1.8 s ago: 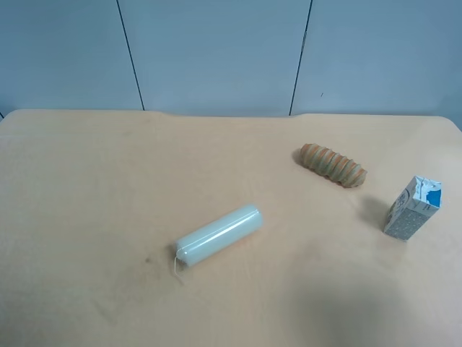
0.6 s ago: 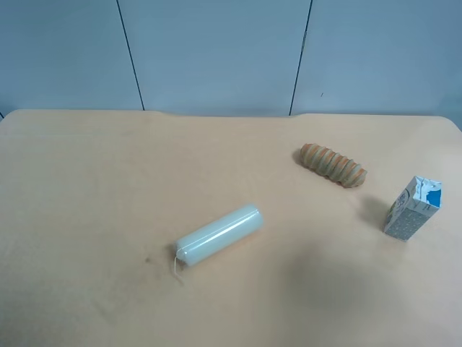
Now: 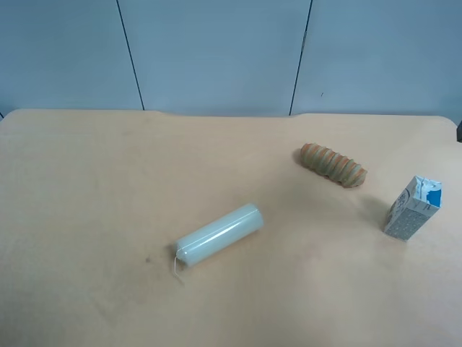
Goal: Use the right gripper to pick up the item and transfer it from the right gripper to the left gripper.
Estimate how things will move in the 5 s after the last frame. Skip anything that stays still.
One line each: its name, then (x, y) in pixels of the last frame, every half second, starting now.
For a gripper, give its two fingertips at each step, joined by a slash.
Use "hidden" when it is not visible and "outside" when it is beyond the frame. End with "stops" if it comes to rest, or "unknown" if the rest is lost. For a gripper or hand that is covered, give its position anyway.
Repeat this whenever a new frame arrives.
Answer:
right gripper: (458, 140)/(461, 177) (440, 144)/(461, 178) (422, 151)/(461, 182) (400, 168)/(456, 198) (383, 183)/(447, 212) (384, 190)/(449, 217) (382, 201)/(444, 228) (378, 210)/(438, 237) (373, 205)/(431, 234) (374, 195)/(433, 224) (380, 188)/(442, 216)

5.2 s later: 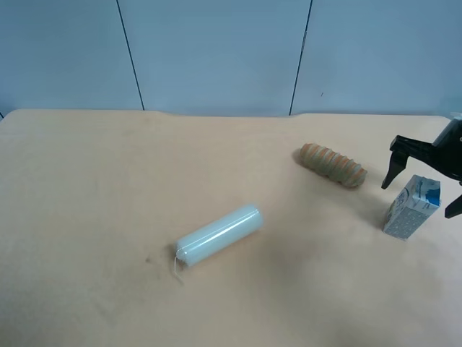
blue and white milk carton: (412, 207) (412, 207) (412, 207) (412, 207) (410, 208) (409, 209) (409, 209) (398, 204) (366, 191) (340, 159) (296, 152)
right gripper: (383, 188)/(447, 216) (384, 189)/(445, 215) (384, 190)/(441, 215) (388, 192)/(435, 214) (396, 197)/(430, 210) (400, 199)/(429, 208) (400, 200)/(429, 208) (390, 194)/(418, 203) (363, 177)/(386, 190) (342, 143)/(361, 157) (297, 138)/(316, 150)

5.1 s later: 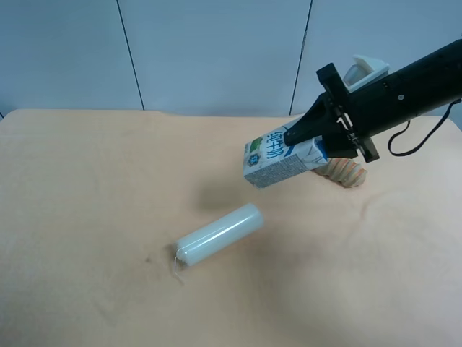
blue and white milk carton: (284, 153) (245, 161) (240, 162) (235, 154) (233, 149) (223, 141) (209, 134) (206, 137) (203, 139) stops
left gripper: outside outside (1, 197)/(0, 206) (100, 136)/(76, 153) (134, 111)/(131, 142) (143, 113)/(140, 142) (172, 133)/(167, 160) (183, 128)/(176, 157) (193, 124)/(185, 153) stops
right gripper: (285, 139)/(304, 151) (247, 148)/(266, 159) (243, 149)/(261, 160) (239, 139)/(258, 152) (238, 137)/(256, 149) (230, 128)/(246, 143) (217, 123)/(231, 140) (214, 125)/(228, 142) stops

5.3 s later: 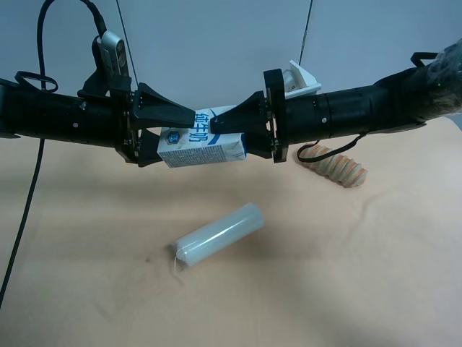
blue and white milk carton: (202, 137) (201, 133) (201, 134) (206, 136) (206, 137) (206, 138) (206, 140) (206, 142) (206, 145) stops
left gripper: (194, 119)/(185, 150) (193, 122)/(186, 143) (193, 122)/(186, 143) (193, 123)/(186, 144) (193, 124)/(186, 145) (193, 125)/(186, 145) (193, 127)/(185, 146) (193, 129)/(185, 148) (193, 132)/(184, 150) stops
right gripper: (211, 126)/(224, 142) (210, 123)/(224, 140) (211, 124)/(224, 140) (209, 124)/(224, 147) (209, 127)/(224, 151) (209, 130)/(224, 156) (218, 134)/(233, 159) (270, 143)/(289, 157) (323, 153)/(345, 154) (379, 158)/(402, 151) (460, 142)/(461, 137)

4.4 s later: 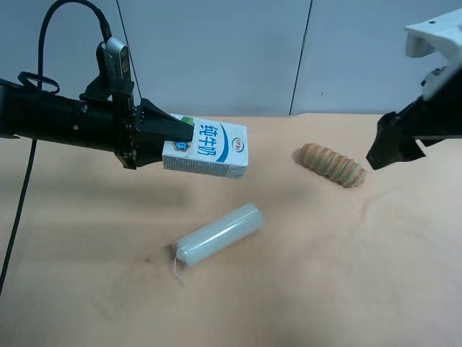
blue and white milk carton: (206, 147) (206, 147) (205, 152) (204, 155) (204, 155) (201, 155) (177, 153) (115, 155) (73, 161) (67, 168) (69, 174)
left gripper: (193, 134)/(184, 152) (193, 134)/(184, 152) (192, 140)/(183, 157) (191, 142)/(182, 159) (191, 142)/(182, 159) (189, 142)/(179, 158) (170, 142)/(157, 153) (117, 146)/(97, 150) (79, 152)/(58, 151) (73, 159)/(52, 157) (75, 166)/(54, 164)
right gripper: (369, 160)/(394, 153) (456, 142)/(459, 138) outside outside outside outside outside outside outside outside outside

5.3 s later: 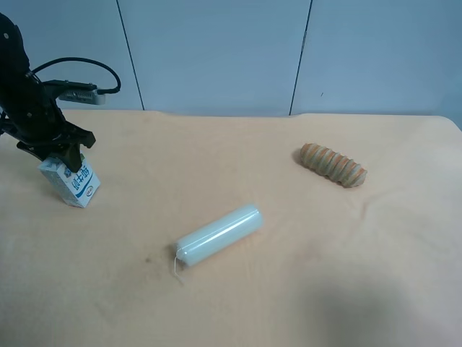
left gripper: (77, 171)/(56, 168) (84, 169)/(40, 161) (72, 156)/(22, 147) (56, 137)/(1, 126) outside outside outside outside outside outside outside

